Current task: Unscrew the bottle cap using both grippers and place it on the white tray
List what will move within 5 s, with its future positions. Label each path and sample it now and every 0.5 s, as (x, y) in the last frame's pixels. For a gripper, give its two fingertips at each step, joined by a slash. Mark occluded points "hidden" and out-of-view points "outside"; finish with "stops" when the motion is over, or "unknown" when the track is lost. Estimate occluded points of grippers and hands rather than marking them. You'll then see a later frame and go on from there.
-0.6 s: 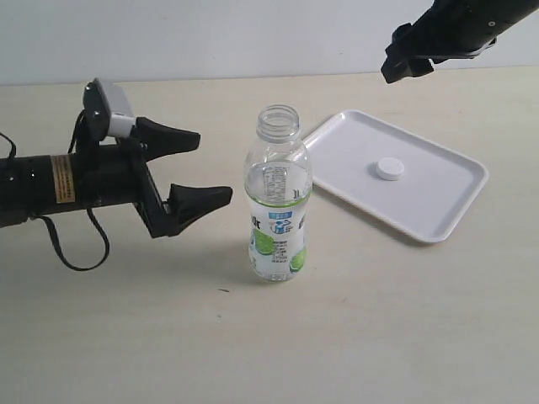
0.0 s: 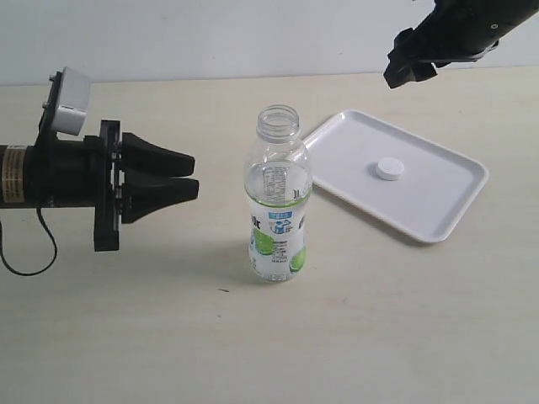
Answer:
robot's left gripper: (195, 165)/(200, 191) (192, 166)/(192, 167) (153, 127)/(154, 128) (119, 131)/(119, 131) (4, 153)/(4, 154) outside stops
robot's right gripper: (388, 81)/(433, 62) (362, 100)/(397, 93) (376, 142)/(382, 141) (424, 170)/(425, 170) (477, 211)/(477, 211) (467, 234)/(467, 234) (467, 234)/(467, 234) outside outside outside outside

